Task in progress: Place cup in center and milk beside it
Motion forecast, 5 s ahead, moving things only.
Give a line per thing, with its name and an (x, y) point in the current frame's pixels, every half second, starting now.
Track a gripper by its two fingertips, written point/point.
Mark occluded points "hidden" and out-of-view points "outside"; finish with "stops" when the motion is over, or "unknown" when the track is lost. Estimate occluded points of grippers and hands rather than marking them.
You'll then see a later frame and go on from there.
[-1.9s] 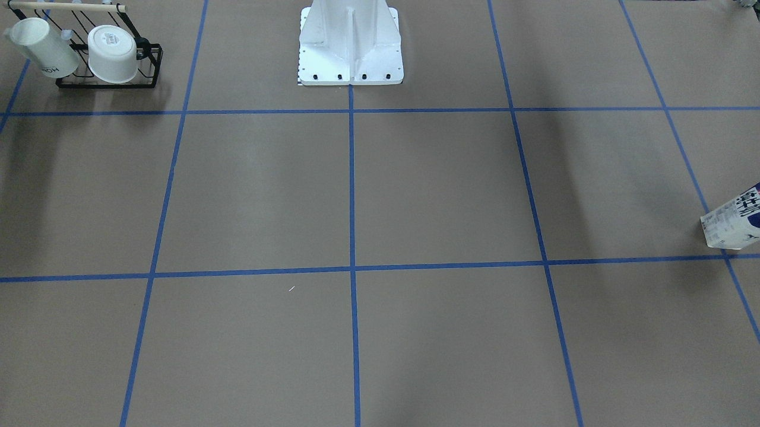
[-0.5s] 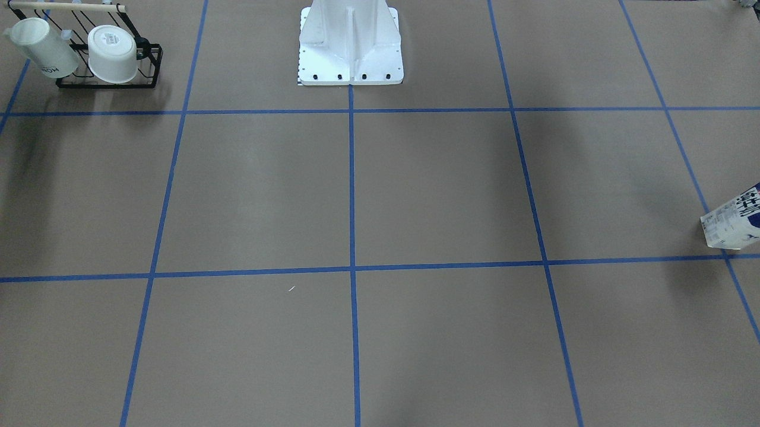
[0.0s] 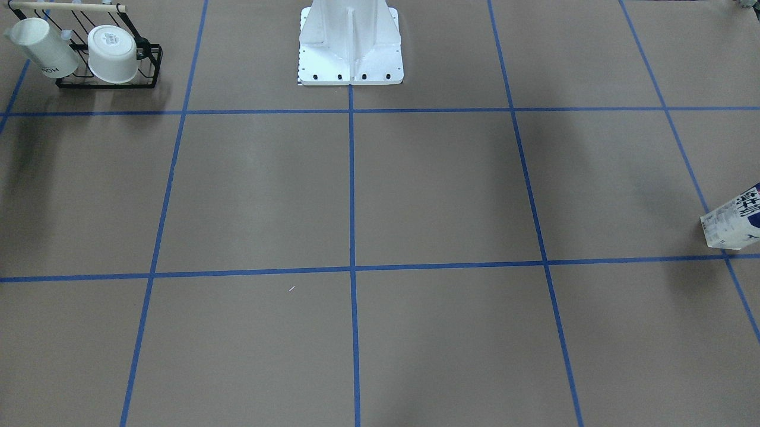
white cup: hidden hidden hidden hidden (30, 249) (167, 239) (284, 220) (339, 192) (349, 187) (359, 183) (359, 183)
left gripper: outside outside outside outside outside outside (293, 214)/(305, 215) (350, 188)/(361, 191) (356, 185)/(373, 188) (355, 184)/(377, 187) (254, 223)/(271, 217)

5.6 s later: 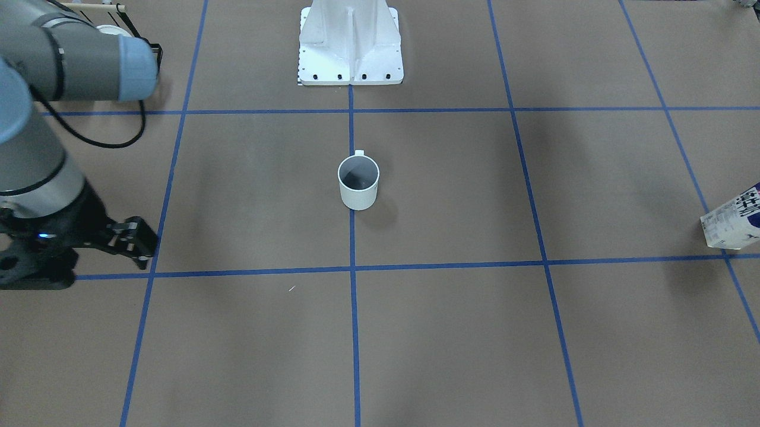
blue and white milk carton: (736, 219) (736, 219) (736, 219) (736, 219) (736, 219) (736, 219) (737, 219) (737, 217) (716, 208) (694, 199) (619, 194)
right gripper: outside outside outside outside outside outside outside outside outside (703, 179)/(736, 173) (634, 179)/(667, 173)

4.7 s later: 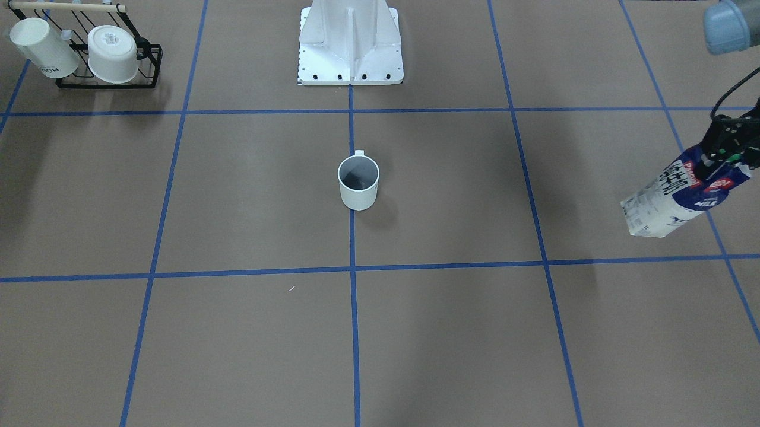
blue and white milk carton: (683, 195) (559, 194) (463, 187) (413, 169) (400, 165) stops
right gripper: (703, 179)/(736, 173) (570, 178)/(602, 172) (465, 171)/(495, 166) (407, 154)/(434, 149) (391, 150)/(420, 146) (395, 150)/(429, 148) (446, 146)/(492, 150) (496, 142)/(555, 152) outside outside outside

